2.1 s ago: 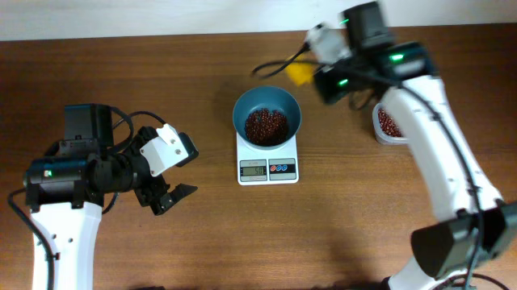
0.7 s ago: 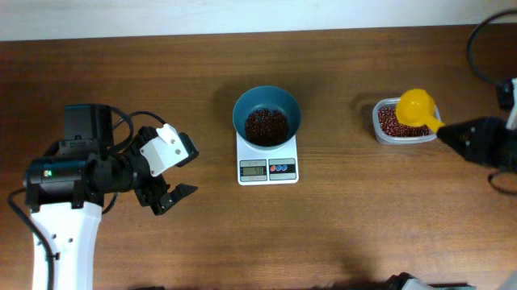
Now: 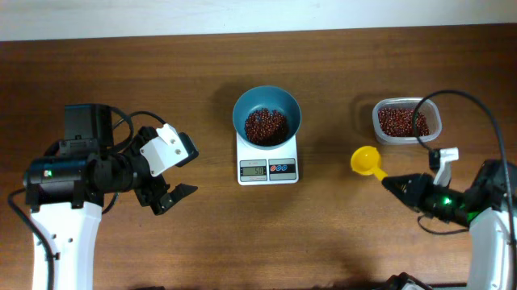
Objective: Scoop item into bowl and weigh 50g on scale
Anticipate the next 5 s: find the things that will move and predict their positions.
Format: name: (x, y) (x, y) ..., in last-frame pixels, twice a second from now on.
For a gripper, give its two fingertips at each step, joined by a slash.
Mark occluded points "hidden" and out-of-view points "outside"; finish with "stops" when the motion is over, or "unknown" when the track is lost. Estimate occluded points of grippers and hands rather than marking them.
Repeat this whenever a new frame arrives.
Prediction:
yellow measuring scoop: (372, 168) (387, 191) (394, 199) (402, 207) stops
robot's right gripper: (385, 181)/(385, 181) (395, 206)/(395, 207) (395, 203)/(409, 225) (438, 196)/(455, 229) (451, 130)/(485, 156) (412, 99)/(453, 111) (394, 130)/(439, 133) (376, 170)/(425, 162) (377, 180)/(425, 176) (373, 176)/(419, 173) (369, 174)/(413, 170)

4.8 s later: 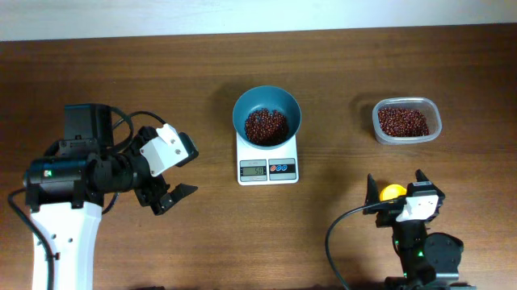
robot's left gripper: (175, 147)/(196, 188) (175, 147)/(196, 188) (175, 147)/(196, 188) (175, 147)/(196, 188) (175, 148)/(196, 189) (151, 112)/(189, 142) (130, 156)/(177, 162) (124, 184)/(169, 181) stops
robot's right gripper: (371, 175)/(416, 172) (368, 174)/(412, 170) (355, 178)/(398, 169) stops

